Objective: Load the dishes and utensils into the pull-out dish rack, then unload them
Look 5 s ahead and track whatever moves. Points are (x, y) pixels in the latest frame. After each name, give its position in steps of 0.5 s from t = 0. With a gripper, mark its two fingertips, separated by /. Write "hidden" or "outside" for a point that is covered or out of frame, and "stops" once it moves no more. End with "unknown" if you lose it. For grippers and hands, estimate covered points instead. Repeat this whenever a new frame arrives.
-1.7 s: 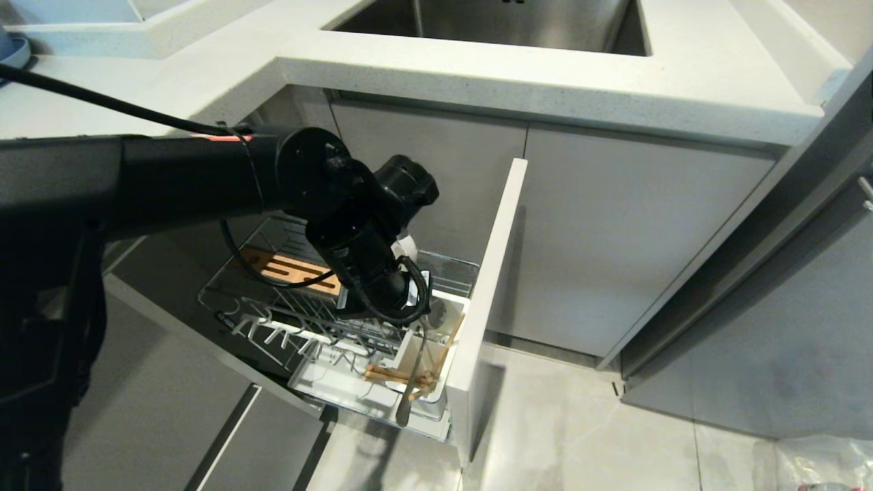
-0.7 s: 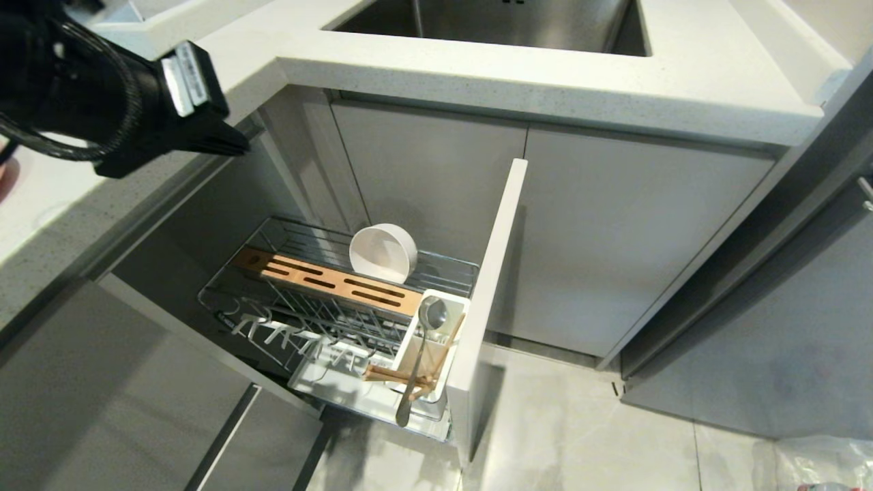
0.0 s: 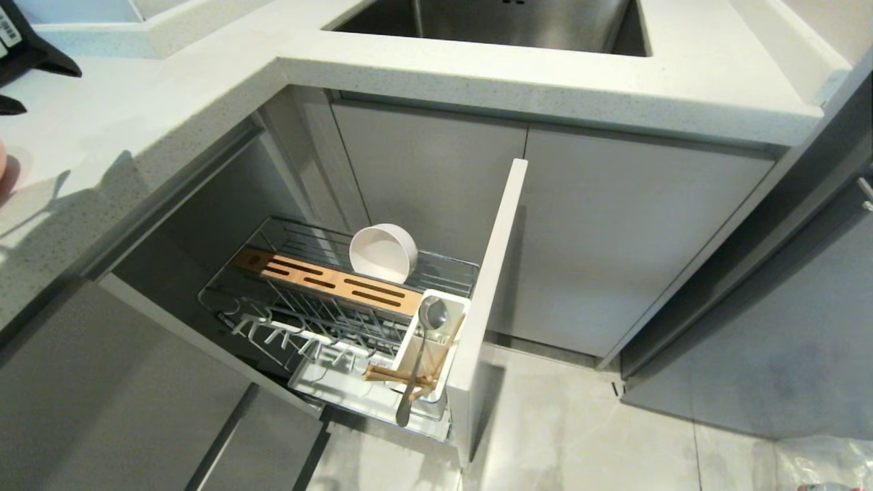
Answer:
pink plate: (1, 166) (1, 166) (1, 166) (1, 166) (1, 166) (1, 166) (1, 166) hidden hidden hidden (19, 20)
robot's left gripper: (11, 96)/(69, 68) outside/(33, 93) outside/(25, 116) outside/(28, 136) outside/(29, 141) outside/(29, 143) outside outside outside outside outside

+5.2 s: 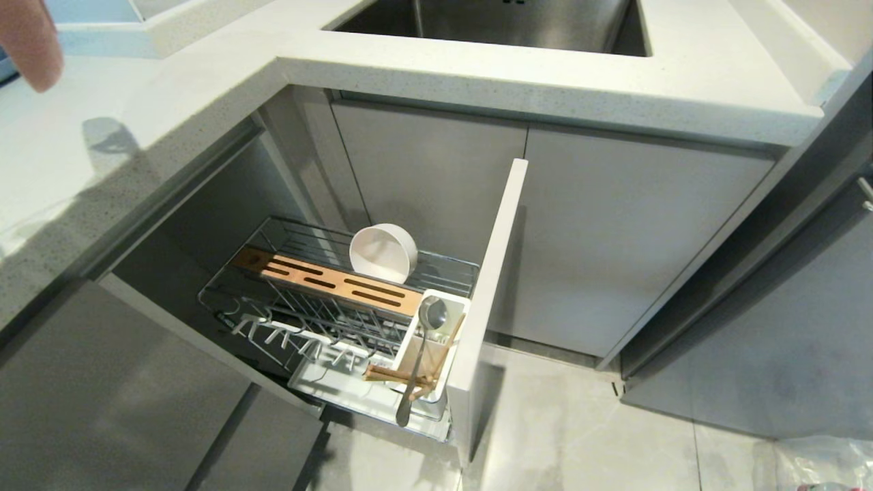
pink plate: (19, 20) (268, 85) (321, 173) (293, 223) (304, 245) (316, 268) (319, 272) (321, 274) (321, 282) (320, 288) (320, 291)
robot's left gripper: outside outside (312, 67)/(313, 63) (249, 123)/(250, 120) (284, 176)/(285, 174) (307, 210)/(308, 208) (301, 207)/(302, 205) (289, 203)/(289, 201) (288, 215)/(289, 213) (297, 233)/(298, 231) (307, 246)/(308, 244)

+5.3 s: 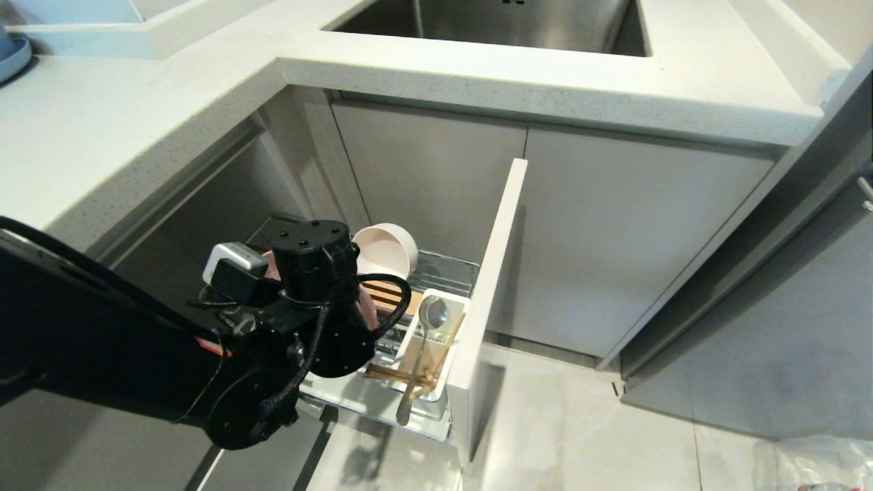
robot's left gripper: (310, 251)/(311, 249) (311, 254)/(311, 252) (306, 267)/(319, 242) (298, 279)/(325, 230) (278, 275)/(313, 213) (267, 239)/(271, 232) (183, 183)/(184, 182) outside outside outside outside

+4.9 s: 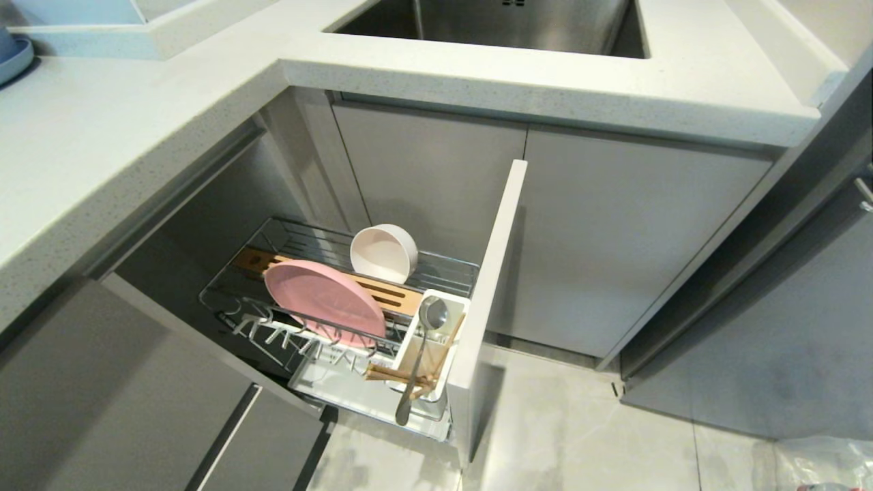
robot's left gripper: outside outside outside outside outside outside outside outside outside (96, 138)/(97, 136) (279, 224)/(280, 223)

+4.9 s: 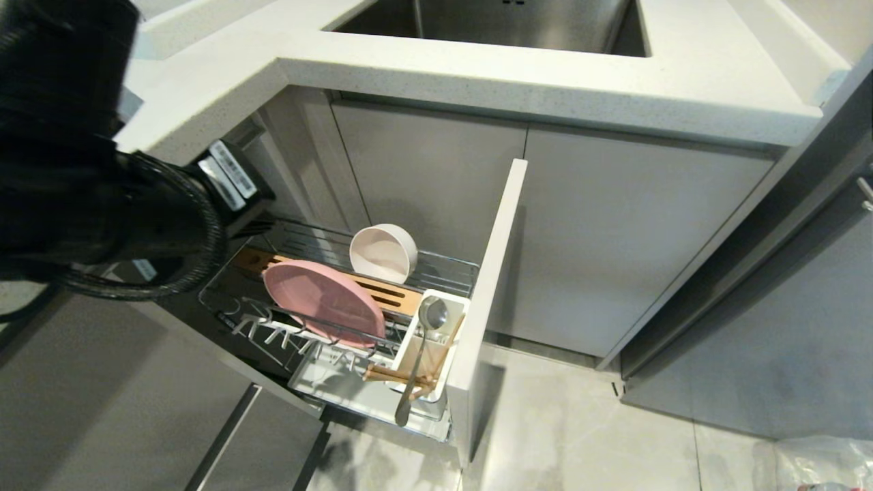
pink plate: (325, 304) (325, 304) (325, 304) (325, 304) (324, 304) (319, 304) (317, 299) (314, 273) (314, 262) (134, 89) hidden
robot's left gripper: (263, 217)/(264, 216) (314, 262)/(315, 261) (300, 282)/(341, 258) (294, 286)/(347, 251) (298, 292)/(349, 258) (320, 278)/(329, 272) (322, 276)/(332, 270) (322, 245)/(330, 239) (307, 219)/(317, 211) outside outside

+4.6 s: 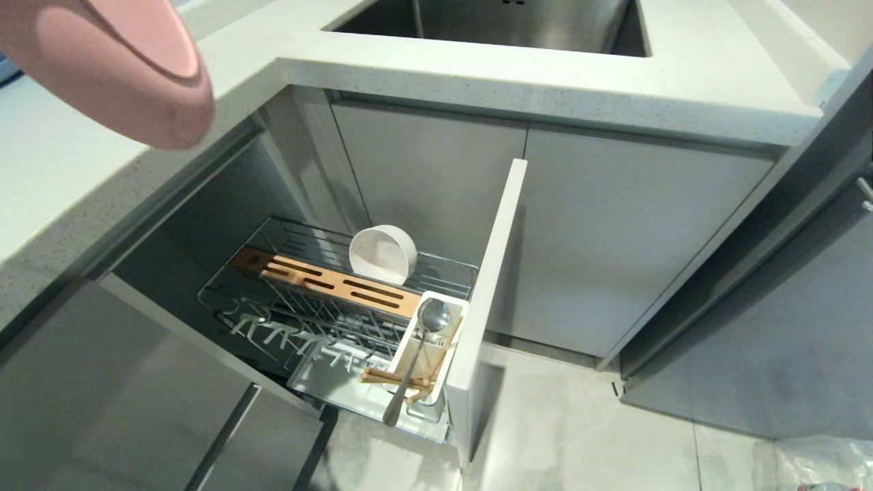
pink plate: (98, 55) hidden hidden hidden hidden (2, 158) (1, 149) (1, 149) (1, 149) (1, 149) hidden
robot's left gripper: outside outside outside outside outside outside outside outside (40, 48)/(41, 45) (262, 161)/(263, 159) (362, 229)/(363, 228)

